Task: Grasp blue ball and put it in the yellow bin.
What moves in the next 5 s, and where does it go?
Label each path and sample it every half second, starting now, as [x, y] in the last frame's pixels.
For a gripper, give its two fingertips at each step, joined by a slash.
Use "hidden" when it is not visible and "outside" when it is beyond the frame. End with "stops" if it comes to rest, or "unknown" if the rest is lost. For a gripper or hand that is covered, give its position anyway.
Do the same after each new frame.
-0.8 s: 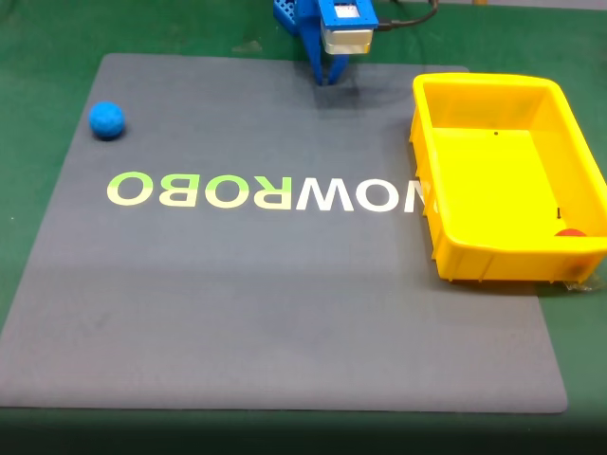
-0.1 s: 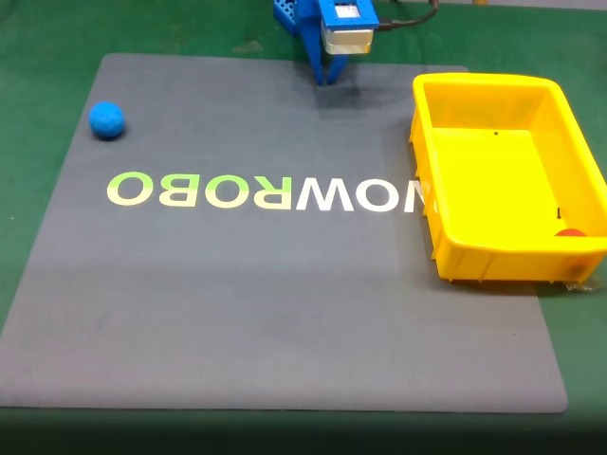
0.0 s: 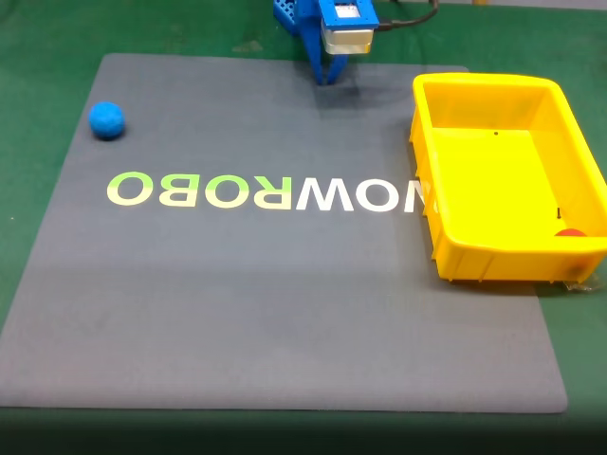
blue ball: [106, 119] [106, 119] [106, 119] [106, 119] [106, 119] [106, 119] [106, 119] [106, 119] [103, 117] [178, 73] [426, 44]
blue robot gripper: [320, 84]/[331, 83] [315, 85]/[354, 85] [236, 47]/[293, 62] [179, 55]/[234, 76] [121, 64]/[175, 91] [100, 93]/[157, 122] [76, 119]/[134, 147] [81, 122]/[133, 148] [89, 127]/[114, 139] [157, 86]/[194, 99] [413, 65]/[448, 64]

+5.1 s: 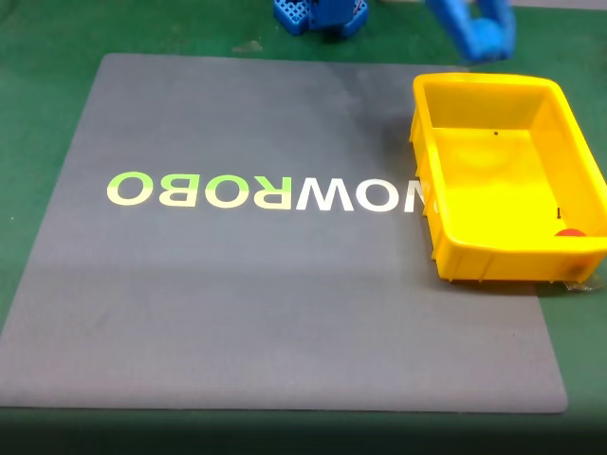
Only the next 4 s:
blue ball: [485, 39] [522, 31] [506, 136] [524, 164] [531, 164] stops
blue robot gripper: [473, 62]/[507, 57] [514, 55]/[543, 48] [520, 55]/[573, 32] [482, 63]/[541, 38] [426, 71]/[471, 53] [368, 78]/[396, 69] [310, 84]/[320, 84] stops

